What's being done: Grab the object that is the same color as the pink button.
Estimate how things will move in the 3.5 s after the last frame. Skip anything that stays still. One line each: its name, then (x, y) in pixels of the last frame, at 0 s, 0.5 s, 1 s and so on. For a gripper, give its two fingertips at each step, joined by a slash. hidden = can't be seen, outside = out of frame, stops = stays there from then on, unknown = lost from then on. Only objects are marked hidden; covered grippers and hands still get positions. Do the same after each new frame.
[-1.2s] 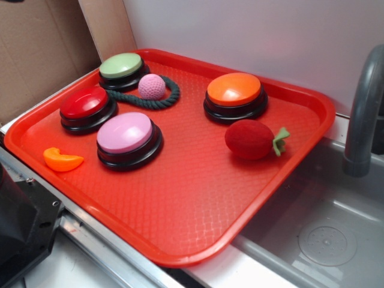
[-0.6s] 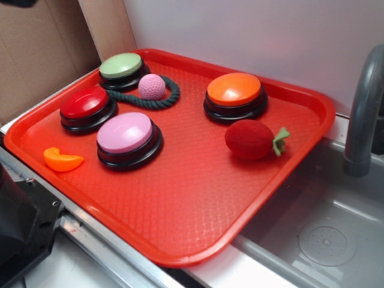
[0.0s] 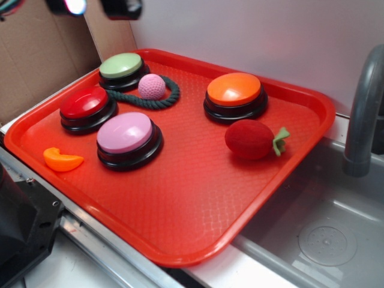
pink golf ball: (152, 88) (152, 88) (152, 88) (151, 88) (150, 85) (151, 77) (152, 69) (152, 63)
robot's right gripper: (76, 11)/(122, 12) (125, 28)/(172, 25) (138, 48)/(181, 40) (132, 74)/(173, 67) (136, 86)/(172, 79) (140, 85)/(164, 80) (139, 66)/(162, 62) (142, 55)/(165, 55)

